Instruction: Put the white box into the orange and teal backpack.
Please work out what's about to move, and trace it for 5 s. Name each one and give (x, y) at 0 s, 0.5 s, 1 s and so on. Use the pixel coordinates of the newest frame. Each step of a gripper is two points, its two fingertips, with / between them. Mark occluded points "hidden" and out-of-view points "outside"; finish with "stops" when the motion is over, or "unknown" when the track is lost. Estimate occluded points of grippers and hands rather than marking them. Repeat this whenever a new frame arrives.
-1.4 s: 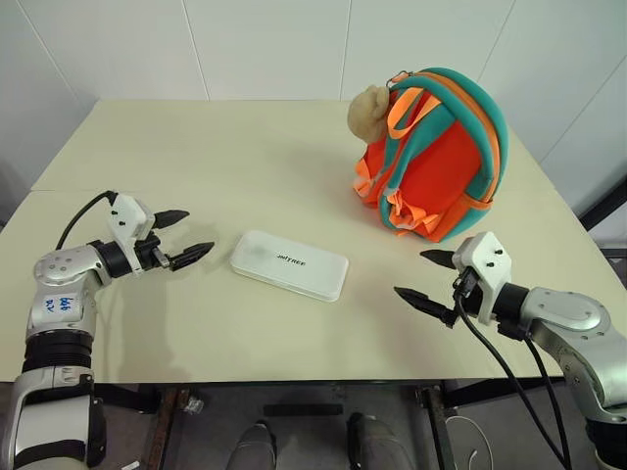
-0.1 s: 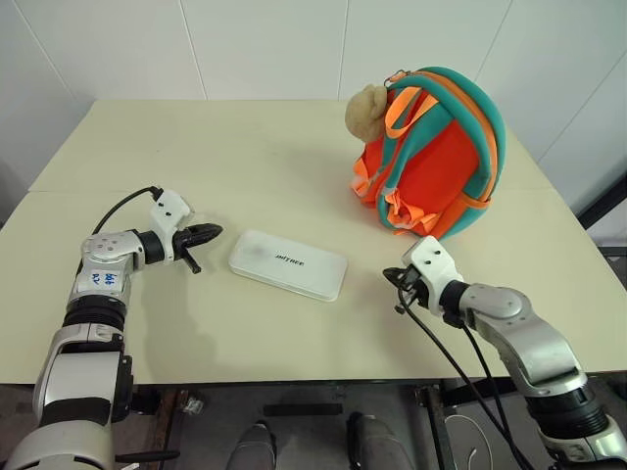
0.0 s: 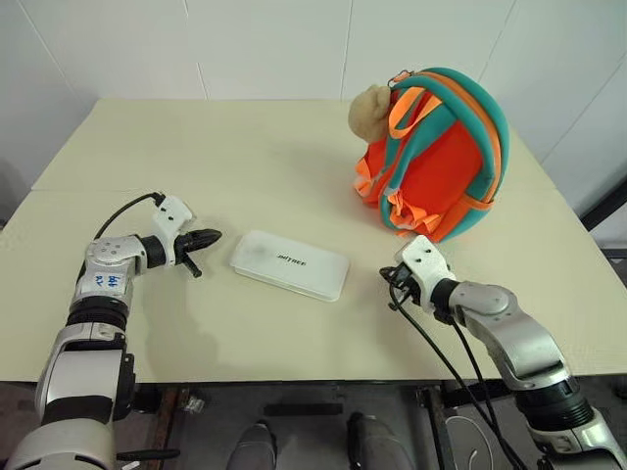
white box: (289, 265) (294, 272) (300, 278) (311, 288) (323, 302) (320, 307) stops
left gripper: (220, 232)/(222, 234) (230, 245)/(231, 247) (240, 257)/(240, 260) (251, 278)/(251, 282) (260, 300)/(260, 304) (255, 306)/(255, 310) (248, 284)/(252, 291) (244, 269)/(254, 274) (242, 297)/(254, 287) (249, 310)/(259, 291) (265, 309)/(271, 287)
right gripper: (381, 269)/(379, 272) (374, 278)/(373, 281) (368, 286)/(366, 290) (373, 294)/(372, 298) (386, 303)/(385, 307) (383, 304)/(382, 308) (397, 291)/(391, 304) (415, 275)/(401, 303) (415, 271)/(397, 306) (406, 272)/(389, 308) (400, 273)/(383, 309)

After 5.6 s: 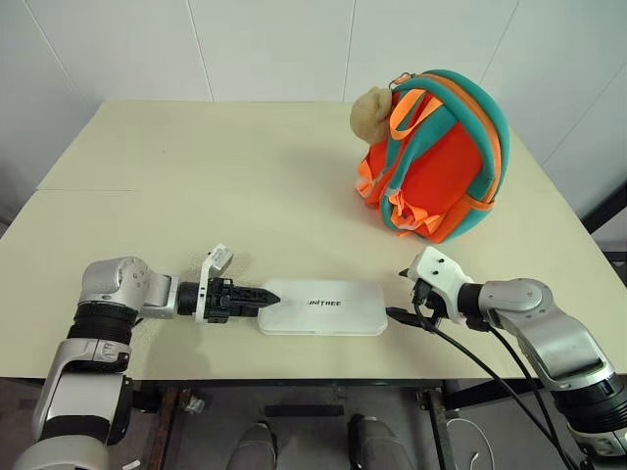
white box: (322, 307) (328, 301) (316, 247) (304, 193) (241, 161) (210, 153) (216, 142) (211, 136) (207, 130) (220, 140) (209, 141)
orange and teal backpack: (435, 157) (435, 157) (435, 156) (435, 155) (436, 154) (422, 153) (360, 194) (364, 205) (368, 217) stops
beige plush zipper charm: (369, 114) (369, 114) (368, 113) (366, 112) (368, 112) (346, 117) (271, 181) (280, 202) (289, 224) (292, 233) (290, 231)
left gripper: (272, 307)/(281, 299) (274, 299)/(284, 291) (262, 258)/(268, 248) (250, 217)/(252, 205) (200, 195)/(199, 178) (179, 184)/(177, 167) (184, 176)/(183, 159) (162, 177)/(162, 161) (139, 179)/(142, 164) (139, 178)/(146, 171) (126, 162)/(136, 164)
right gripper: (399, 274)/(385, 309) (405, 272)/(391, 307) (411, 209)/(386, 232) (418, 145)/(382, 157) (406, 135)/(368, 148) (364, 132)/(356, 130) (315, 183)/(310, 184) (331, 213)/(326, 214) (346, 243)/(342, 244) (353, 254)/(350, 256) (353, 253)/(349, 255)

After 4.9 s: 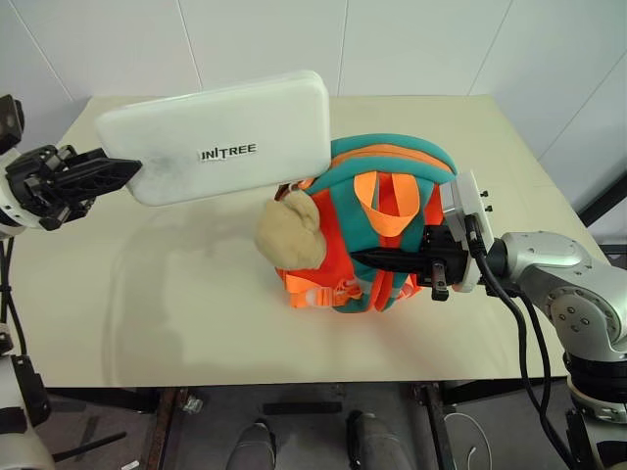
white box: (217, 138) (178, 152) (173, 161) (177, 172) (200, 188) (243, 197) (284, 209) hidden hidden hidden hidden
beige plush zipper charm: (290, 231) (291, 231) (290, 234) (290, 236) (285, 238) (278, 245) (272, 244) (270, 214) (280, 230) (276, 228) (275, 227)
left gripper: (132, 164)/(142, 164) (102, 157)/(112, 166) (96, 166)/(107, 176) (99, 174)/(110, 186) (120, 182)/(134, 199) (177, 178)/(185, 203) (238, 183)/(240, 208) (297, 185)/(296, 207) (263, 177)/(268, 216) (258, 191)/(264, 215) (263, 197)/(266, 206)
right gripper: (353, 254)/(349, 256) (355, 252)/(351, 254) (353, 253)/(349, 255) (351, 253)/(347, 255) (350, 251)/(346, 253) (348, 251)/(344, 253) (344, 249)/(340, 251) (341, 245)/(337, 247) stops

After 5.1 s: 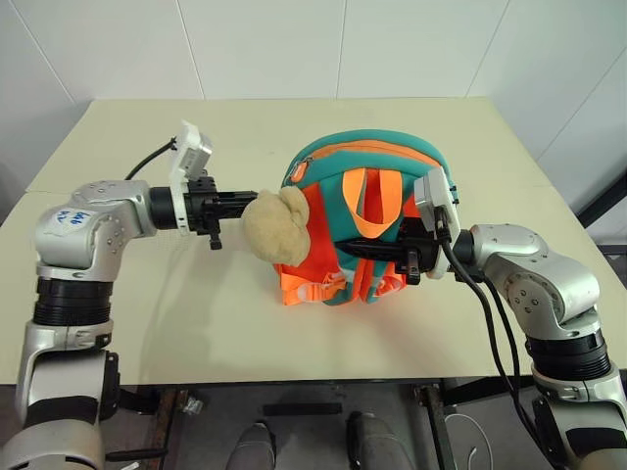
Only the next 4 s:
orange and teal backpack: (362, 214) (362, 215) (362, 215) (363, 215) (366, 211) (366, 217) (365, 218) (377, 219) (375, 219)
beige plush zipper charm: (276, 226) (278, 226) (281, 228) (284, 227) (286, 211) (259, 196) (248, 242) (265, 233) (260, 240)
left gripper: (266, 197)/(268, 203) (280, 204)/(281, 209) (260, 207)/(264, 220) (272, 217)/(281, 249) (272, 211)/(279, 230) (247, 203)/(251, 212) (236, 247)/(240, 253) (260, 239)/(264, 243) (229, 218)/(248, 242)
right gripper: (337, 243)/(333, 245) (338, 243)/(334, 244) (338, 244)/(334, 245) (336, 244)/(332, 245) (339, 241)/(335, 242) (338, 250)/(334, 251) (337, 252)/(333, 253) (347, 257)/(343, 258) (413, 251)/(400, 298)

